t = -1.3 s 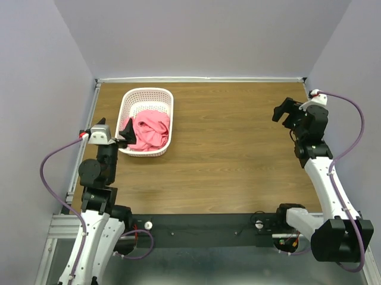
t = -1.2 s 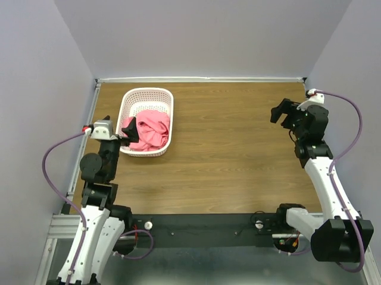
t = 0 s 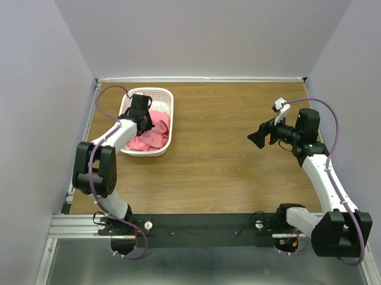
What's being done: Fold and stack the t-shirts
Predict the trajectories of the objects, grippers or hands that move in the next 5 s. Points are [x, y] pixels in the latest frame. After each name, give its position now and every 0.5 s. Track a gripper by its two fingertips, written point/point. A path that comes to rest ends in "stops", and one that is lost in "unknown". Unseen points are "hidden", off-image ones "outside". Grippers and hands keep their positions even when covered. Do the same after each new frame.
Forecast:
pink t-shirt: [148, 131] [172, 127] [197, 124] [217, 125] [213, 141] [211, 153] stops
white perforated basket: [145, 122] [145, 122] [145, 122] [145, 122] [145, 122] [144, 121] [130, 119] [113, 108] [112, 94] stops
robot's left gripper: [148, 126]/[148, 126] [167, 58]/[167, 58] [208, 71]/[208, 71] [221, 77]/[221, 77] [188, 78]/[207, 83] [165, 118]/[174, 119] [157, 123]/[157, 123] [137, 110]/[137, 110] [127, 91]/[137, 93] [113, 83]/[135, 83] [123, 118]/[144, 122]
robot's right gripper: [248, 135]/[262, 125] [248, 135]/[262, 125] [249, 135]/[263, 125] [249, 135]/[263, 124] [250, 135]/[263, 124] [250, 135]/[263, 124] [249, 135]/[263, 125] [249, 135]/[262, 125] [248, 136]/[261, 125] [223, 170]/[223, 148] [204, 166]/[203, 158]

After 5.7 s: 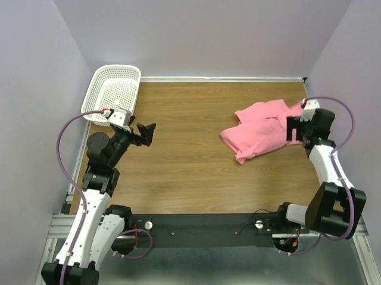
pink t-shirt: [263, 129] [280, 126] [280, 126] [215, 146] [198, 155] [194, 155] [194, 155] [202, 146] [220, 123] [237, 109] [236, 110]
robot's left gripper: [137, 116]/[155, 123] [186, 138]/[198, 144] [174, 131]/[187, 138] [155, 137]/[171, 142] [161, 139]/[177, 142] [156, 161]/[169, 154] [147, 157]/[156, 148] [150, 144]/[150, 144] [145, 55]/[145, 55] [205, 142]/[211, 146] [227, 143]/[238, 148]
robot's right gripper: [288, 132]/[309, 130] [253, 151]/[263, 140] [240, 153]/[240, 152] [189, 124]/[194, 108] [221, 148]/[228, 138] [213, 155]/[217, 148] [205, 156]/[206, 155] [210, 135]/[210, 135] [241, 38]/[241, 38] [251, 54]/[251, 54] [246, 59]/[246, 59]

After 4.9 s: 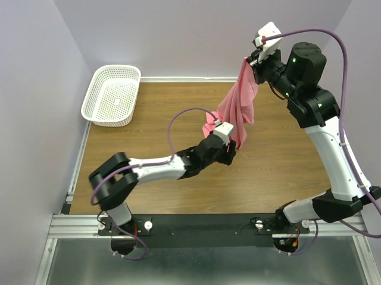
pink t-shirt: [236, 108] [234, 116] [229, 98] [215, 50] [241, 85] [232, 77] [234, 75] [231, 132] [230, 161] stops
robot's left gripper: [224, 146]/[235, 152] [230, 131]/[231, 132] [212, 98]/[212, 98] outside [197, 58]/[197, 58] [206, 38]/[206, 38] [203, 28]/[203, 28] [216, 140]/[216, 140] [212, 181]/[223, 190] [181, 154]/[194, 152] [178, 159]/[190, 157]
robot's right gripper: [247, 58]/[247, 58] [246, 64]/[246, 64] [267, 39]/[267, 39] outside [305, 24]/[305, 24] [293, 20]/[293, 20] [292, 18]/[292, 18] [282, 126]/[285, 124] [254, 152]/[266, 135] [228, 125]/[237, 120] [228, 127]/[233, 125]

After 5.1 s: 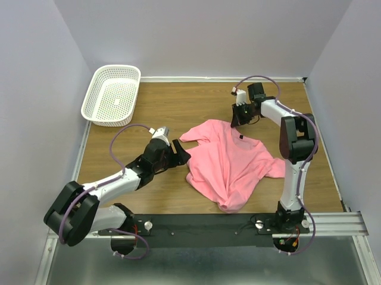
pink t-shirt: [230, 162] [250, 143] [254, 140] [254, 140] [254, 140] [248, 141] [246, 142] [246, 142] [246, 142] [257, 138] [257, 138]
robot's left gripper: [178, 158]/[190, 155] [180, 156]/[191, 154] [186, 149]/[196, 148] [173, 148]/[183, 148] [171, 152]/[181, 151] [171, 152]/[181, 151] [171, 153]/[180, 152] [151, 151]/[160, 149] [146, 155]/[154, 151] [145, 153]/[153, 148] [151, 153]/[159, 149]
robot's right gripper: [231, 126]/[231, 126] [268, 112]/[277, 111] [242, 117]/[253, 111] [203, 132]/[211, 124] [210, 136]/[210, 136] [201, 126]/[203, 122] [202, 161]/[203, 154] [194, 179]/[196, 171] [193, 174]/[193, 174] [237, 130]/[244, 124] [239, 119]/[247, 113]

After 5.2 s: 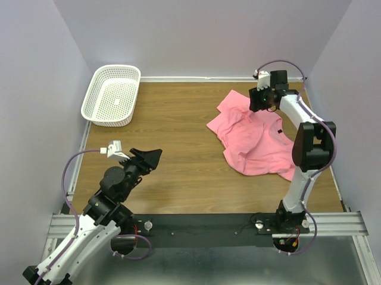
pink t-shirt: [257, 138] [255, 138] [251, 139] [248, 140] [248, 140] [249, 140] [241, 137] [234, 135] [227, 132] [227, 132] [234, 131]
robot's left gripper: [152, 153]/[160, 150] [156, 155]/[164, 152] [154, 155]/[161, 152] [165, 159]/[173, 155] [182, 151]/[188, 147] [186, 147]/[186, 147] [159, 101]/[159, 101] [157, 88]/[166, 87] [119, 114]/[138, 113] [99, 124]/[121, 121] [100, 125]/[122, 122]
robot's right gripper: [249, 109]/[258, 106] [245, 115]/[245, 115] [186, 150]/[187, 138] [217, 146]/[222, 135] [240, 132]/[251, 125] [242, 132]/[253, 125] [249, 113]/[262, 108] [250, 112]/[261, 109] [199, 170]/[198, 155] [192, 154]/[194, 148] [206, 118]/[206, 118]

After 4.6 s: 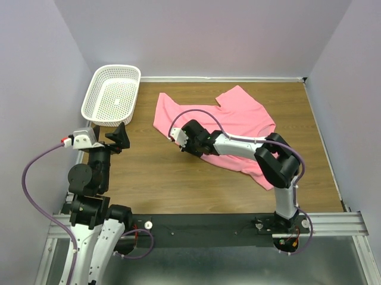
pink t-shirt: [227, 132] [236, 131] [236, 131] [236, 131] [236, 131] [236, 131] [236, 131] [227, 132] [201, 156] stops
robot's left gripper: [100, 125]/[122, 122] [100, 125]/[122, 122] [101, 124]/[123, 121] [101, 124]/[123, 121] [102, 124]/[124, 121] [102, 124]/[124, 121] [102, 124]/[124, 121] [102, 124]/[124, 121] [101, 124]/[123, 122] [129, 129]/[145, 124] [139, 150]/[151, 142]
robot's right gripper: [192, 152]/[193, 150] [222, 108]/[228, 104] [213, 122]/[220, 114] [192, 132]/[197, 124] [197, 128]/[198, 128] [195, 128]/[195, 128] [193, 130]/[196, 126] [192, 134]/[192, 134] [154, 222]/[149, 205] [209, 105]/[221, 97] [219, 105]/[228, 104]

